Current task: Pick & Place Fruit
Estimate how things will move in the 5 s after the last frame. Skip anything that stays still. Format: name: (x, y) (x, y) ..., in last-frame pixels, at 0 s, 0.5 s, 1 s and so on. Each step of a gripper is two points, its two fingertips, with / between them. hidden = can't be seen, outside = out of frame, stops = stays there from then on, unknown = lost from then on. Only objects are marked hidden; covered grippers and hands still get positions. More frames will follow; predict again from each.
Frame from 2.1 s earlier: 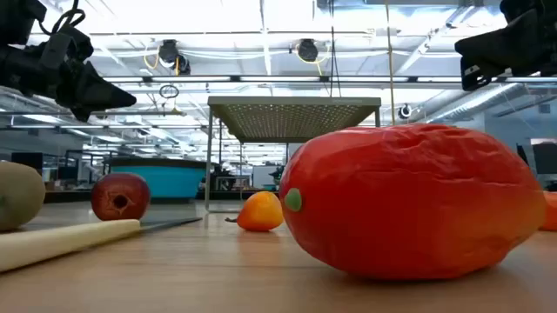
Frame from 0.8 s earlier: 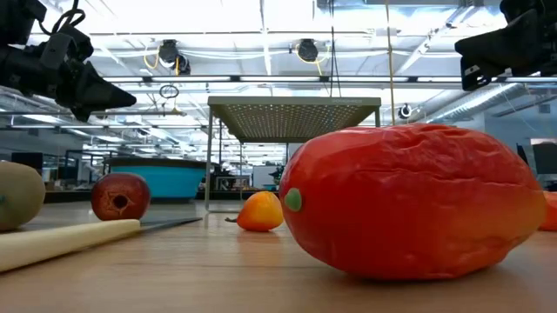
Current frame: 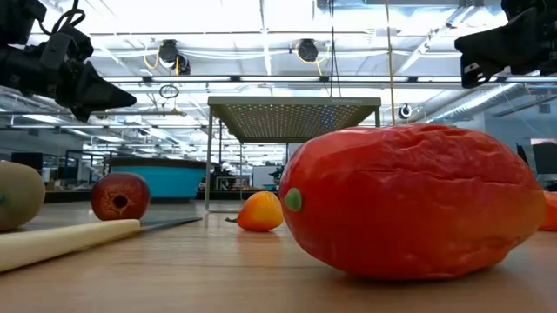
robot's left gripper: (136, 102)/(136, 101) (136, 102)/(136, 101) (137, 99)/(137, 98) (139, 90)/(139, 89) (136, 28)/(136, 25) (169, 43)/(169, 41) (187, 53)/(188, 52) (181, 78)/(182, 77) (172, 118)/(173, 118) (161, 133)/(162, 133) (176, 133)/(177, 133)
robot's right gripper: (456, 45)/(456, 46) (456, 44)/(456, 44) (453, 24)/(453, 24) stops

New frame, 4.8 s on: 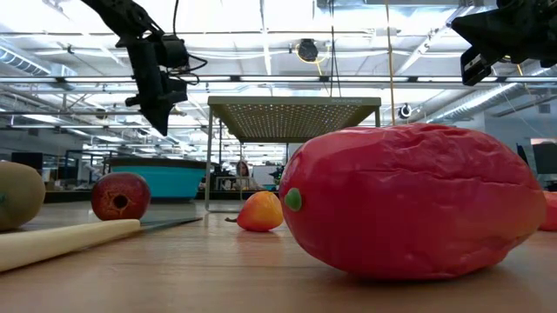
blue and gray colander bowl: (162, 180) (162, 180) (162, 180) (162, 180) (161, 167) (163, 173) (165, 179) (165, 180) (165, 180) (158, 175) (162, 158)
robot's left gripper: (166, 136)/(167, 136) (178, 133)/(179, 133) (175, 138)/(183, 138) (172, 162)/(179, 164) (166, 177)/(171, 180) (166, 167)/(172, 171) (158, 177)/(165, 179) (161, 180)/(163, 180) (155, 180)/(156, 180) (146, 168)/(147, 167) (140, 137)/(140, 137)

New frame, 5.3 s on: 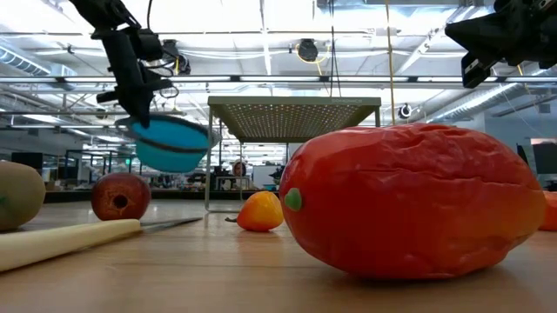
blue and gray colander bowl: (169, 143) (192, 110) (211, 78) (229, 46) (237, 32) (257, 36) (275, 48) (283, 68) (283, 72) (284, 70) (283, 75)
robot's left gripper: (148, 127)/(148, 127) (162, 102)/(162, 102) (188, 74)/(188, 74) (205, 61)/(205, 61) (213, 53)/(213, 53) (234, 65)/(234, 65) (251, 63)/(251, 62) (255, 84)/(256, 84) (253, 88)/(253, 88) stops

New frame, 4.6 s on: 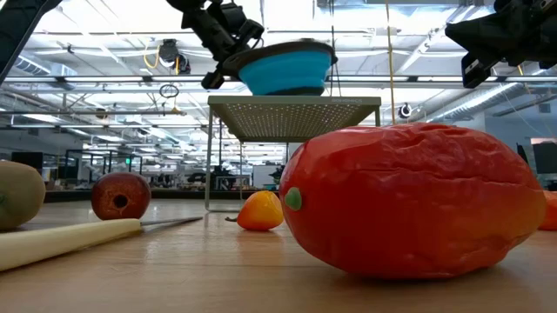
blue and gray colander bowl: (284, 70) (283, 76) (288, 90) stops
robot's left gripper: (255, 85)/(255, 85) (253, 90)/(254, 90) (259, 105)/(259, 105) (258, 106)/(258, 106) (258, 106)/(258, 106) (255, 108)/(255, 108) (254, 109)/(257, 106) (251, 111)/(257, 106) (256, 96)/(261, 91) (250, 87)/(255, 82) (214, 40)/(219, 36)

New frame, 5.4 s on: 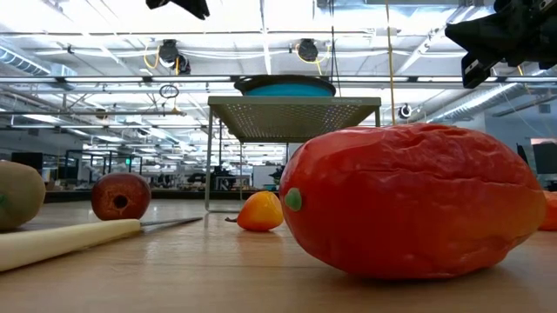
robot's left gripper: (205, 20)/(208, 17) (206, 16)/(206, 16) (201, 16)/(201, 16) (207, 27)/(207, 27) (197, 28)/(197, 28) (174, 45)/(174, 44) (160, 60)/(160, 60) (148, 63)/(148, 63) (136, 73)/(135, 72) stops
robot's right gripper: (446, 33)/(446, 33) (446, 33)/(446, 33) (446, 33)/(446, 33) (444, 42)/(444, 43) (441, 37)/(441, 38) (428, 15)/(428, 15) outside outside outside outside outside

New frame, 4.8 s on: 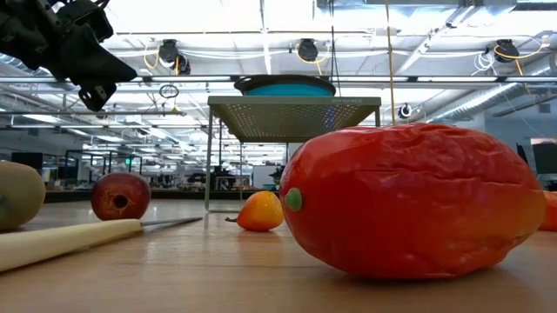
robot's right gripper: outside outside outside outside outside outside/(362, 1) outside/(354, 9) outside/(356, 11) outside/(346, 72) (429, 21)/(342, 98) (449, 116)/(346, 155)

